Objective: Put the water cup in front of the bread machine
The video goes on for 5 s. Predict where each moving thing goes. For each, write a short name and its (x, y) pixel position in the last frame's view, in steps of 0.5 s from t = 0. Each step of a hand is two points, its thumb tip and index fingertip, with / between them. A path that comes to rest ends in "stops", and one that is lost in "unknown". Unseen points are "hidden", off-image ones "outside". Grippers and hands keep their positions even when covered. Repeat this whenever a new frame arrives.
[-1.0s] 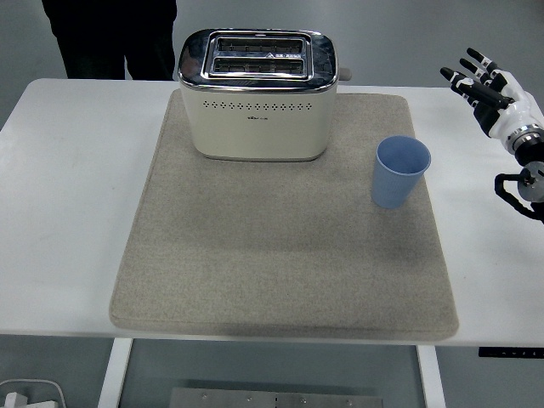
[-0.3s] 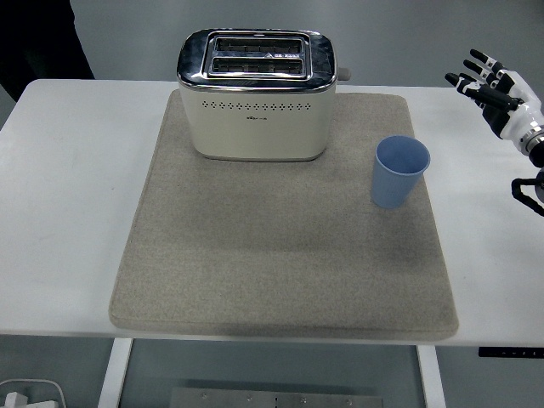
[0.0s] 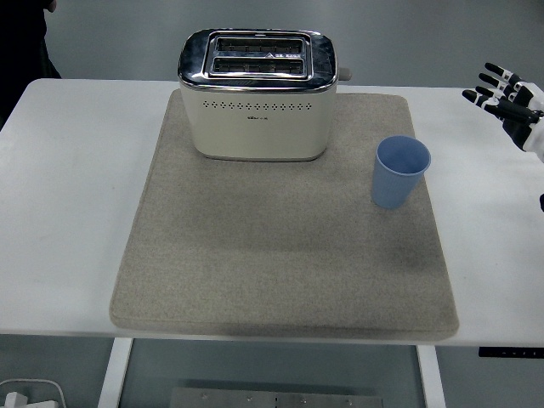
blue plastic cup: (399, 171) (399, 171) (399, 171) (399, 171) (399, 171) (398, 168) (390, 160) (351, 156) (287, 164) (255, 167) (258, 166)
black and white robot hand: (463, 93)/(486, 65) (482, 143)/(488, 94) (448, 198)/(449, 142) (419, 203)/(423, 149) (393, 200)/(405, 150) (384, 191)/(398, 149) (378, 181)/(390, 143) (338, 178)/(354, 138) (274, 187)/(289, 144) (243, 189)/(255, 146) (246, 188)/(257, 145)

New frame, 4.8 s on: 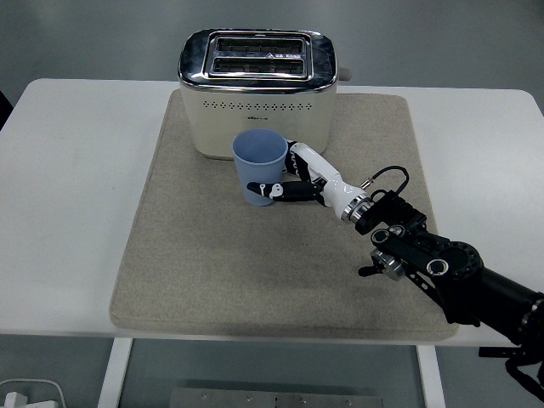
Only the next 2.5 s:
black and white robot hand: (247, 186)/(259, 145) (244, 191)/(253, 145) (246, 191)/(252, 134) (334, 154)/(345, 103) (411, 116)/(429, 73) (421, 86)/(450, 54)

